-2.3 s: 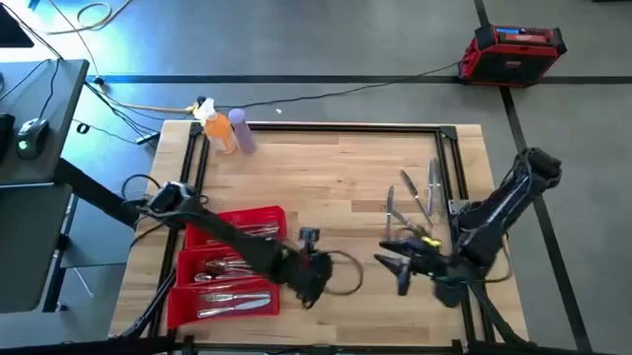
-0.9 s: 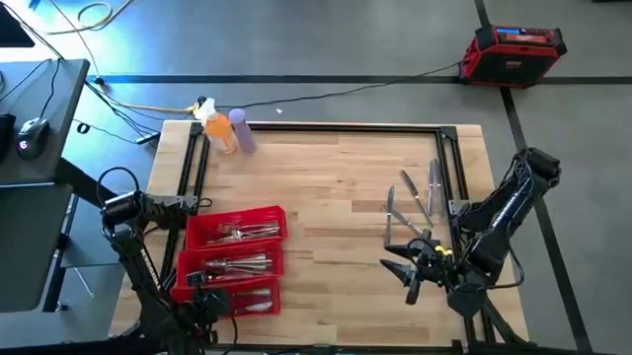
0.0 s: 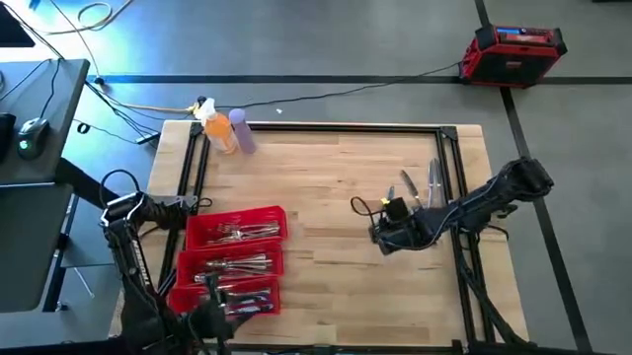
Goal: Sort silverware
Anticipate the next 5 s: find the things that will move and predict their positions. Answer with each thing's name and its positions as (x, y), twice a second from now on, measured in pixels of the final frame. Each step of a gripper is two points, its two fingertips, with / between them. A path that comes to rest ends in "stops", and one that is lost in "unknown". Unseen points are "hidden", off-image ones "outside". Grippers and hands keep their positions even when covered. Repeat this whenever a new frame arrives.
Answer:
silver table knife: (389, 216) (382, 218) (371, 233) (360, 248) (351, 263) (354, 281) (357, 296) (356, 298) (350, 298) stops
left gripper: (259, 294)/(261, 309) (269, 294)/(272, 308) (284, 294)/(286, 309) (299, 294)/(300, 311) (314, 293)/(314, 312) (328, 290)/(326, 310) (342, 288)/(338, 309) (352, 289)/(347, 309) (354, 291)/(349, 305) (353, 289)/(351, 299) (351, 285)/(348, 299)
right gripper: (383, 223)/(396, 221) (383, 223)/(388, 221) (371, 237)/(375, 234) (358, 250)/(363, 248) (349, 265)/(353, 262) (352, 283)/(355, 279) (355, 298)/(357, 293) (355, 299)/(356, 294) (349, 298)/(350, 293) stops

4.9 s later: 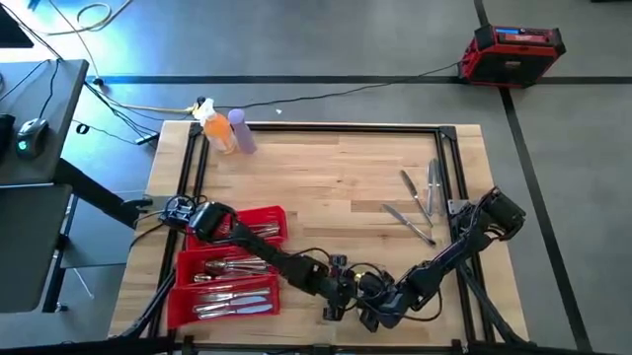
silver table knife: (351, 294) (354, 295) (354, 295) (352, 294) (349, 292) (349, 286) (349, 277) (350, 273) stops
left gripper: (353, 284)/(351, 298) (347, 287)/(340, 306) (347, 283)/(339, 303) (350, 281)/(345, 300) (352, 279)/(349, 297) (351, 279)/(347, 297) (350, 281)/(345, 299) stops
right gripper: (349, 297)/(351, 292) (353, 298)/(354, 293) (353, 298)/(354, 293) (351, 297)/(353, 292) (348, 295)/(350, 290) (347, 290)/(350, 285) (347, 282)/(350, 278) (347, 280)/(350, 276) stops

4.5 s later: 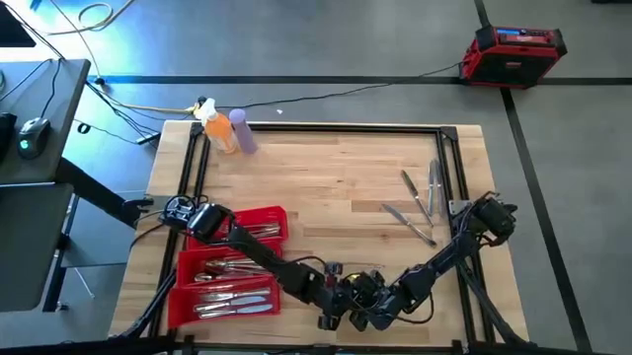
silver table knife: (352, 268) (351, 269) (351, 270) (350, 271) (349, 275) (349, 277) (348, 277) (347, 277) (321, 278) (267, 289) (239, 298)
left gripper: (350, 280)/(346, 299) (347, 277)/(342, 296) (345, 275)/(338, 293) (341, 274)/(334, 292) (340, 278)/(333, 296) (340, 281)/(332, 298) (339, 280)/(334, 292) (338, 281)/(336, 286) (313, 280)/(311, 285) (260, 287)/(260, 292) (235, 290)/(236, 297)
right gripper: (349, 277)/(353, 273) (349, 277)/(353, 273) (349, 277)/(353, 273) (350, 278)/(354, 274) (350, 279)/(354, 275) (350, 280)/(354, 276) (350, 280)/(354, 276) (348, 287)/(354, 277) (358, 306)/(366, 290) (375, 318)/(380, 304) (373, 303)/(379, 290)

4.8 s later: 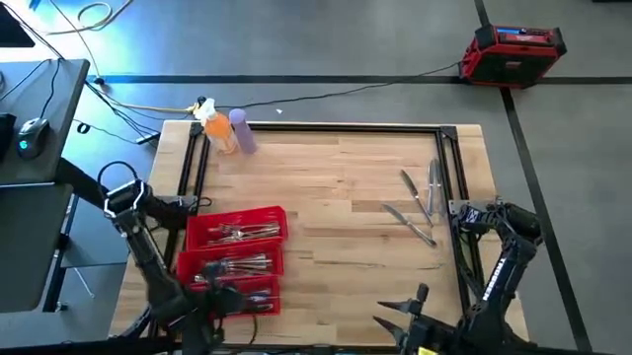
left gripper: (234, 297)/(234, 302) (236, 280)/(238, 289) (239, 264)/(242, 277) (245, 244)/(249, 260) (265, 213)/(268, 225) (247, 236)/(249, 246) (239, 235)/(241, 245) (242, 236)/(243, 246) (260, 240)/(260, 248) (288, 249)/(286, 254) (300, 251)/(298, 257)
right gripper: (372, 316)/(377, 302) (375, 285)/(383, 272) (378, 255)/(388, 243) (376, 237)/(387, 225) (357, 267)/(362, 254) (352, 266)/(357, 254) (323, 254)/(328, 247) (309, 245)/(314, 236) (345, 247)/(351, 235) (379, 237)/(389, 225) (388, 226)/(397, 218)

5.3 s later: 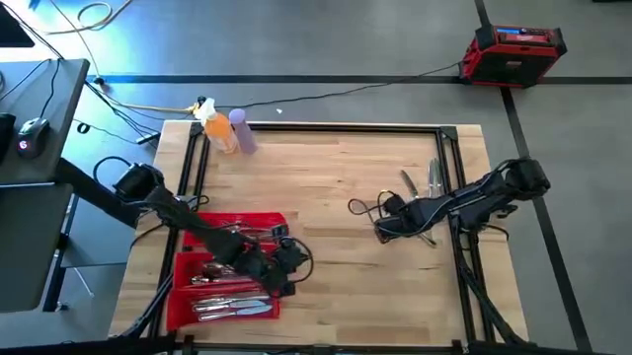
silver table knife: (409, 225) (380, 225) (358, 235) (350, 250) (347, 250) (347, 254) (348, 258) (348, 258) (340, 259) (309, 269) (261, 291)
left gripper: (307, 252)/(305, 259) (310, 252)/(308, 259) (314, 256)/(313, 268) (330, 258)/(329, 277) (350, 252)/(347, 272) (352, 254)/(349, 270) (345, 254)/(341, 270) (336, 255)/(332, 267) (336, 258)/(335, 263) (310, 267)/(310, 272) (260, 288)/(260, 293)
right gripper: (394, 220)/(402, 213) (374, 225)/(380, 220) (357, 238)/(360, 233) (350, 255)/(350, 249) (348, 257)/(348, 251) (349, 260)/(351, 254) (351, 261)/(354, 256) (352, 261)/(354, 256) (352, 270)/(356, 260) (366, 285)/(370, 270) (381, 288)/(383, 275)

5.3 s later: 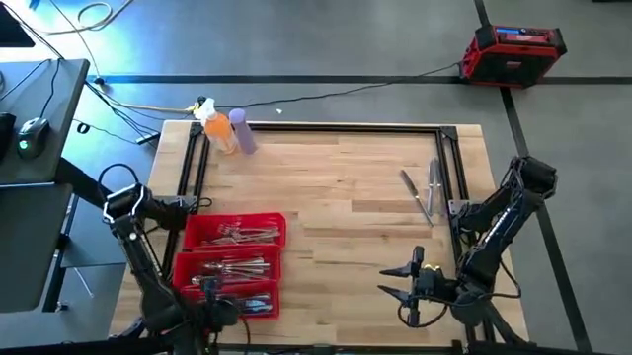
silver table knife: (417, 197) (417, 197) (417, 197) (417, 197) (417, 197) (418, 203) (419, 202) (405, 219) (372, 258) (370, 265) (368, 266)
left gripper: (235, 300)/(235, 305) (234, 302)/(234, 307) (232, 292)/(234, 301) (244, 291)/(246, 303) (262, 290)/(264, 301) (279, 288)/(281, 299) (295, 286)/(296, 296) (304, 285)/(305, 294) (316, 280)/(316, 290) (340, 260)/(339, 279) (359, 261)/(355, 279)
right gripper: (377, 286)/(379, 272) (372, 284)/(374, 270) (366, 240)/(375, 228) (402, 205)/(411, 195) (413, 197)/(418, 193) (414, 202)/(418, 199) (416, 205)/(420, 201) (404, 223)/(408, 219) (375, 263)/(378, 259) (377, 274)/(380, 270) (379, 280)/(382, 276)

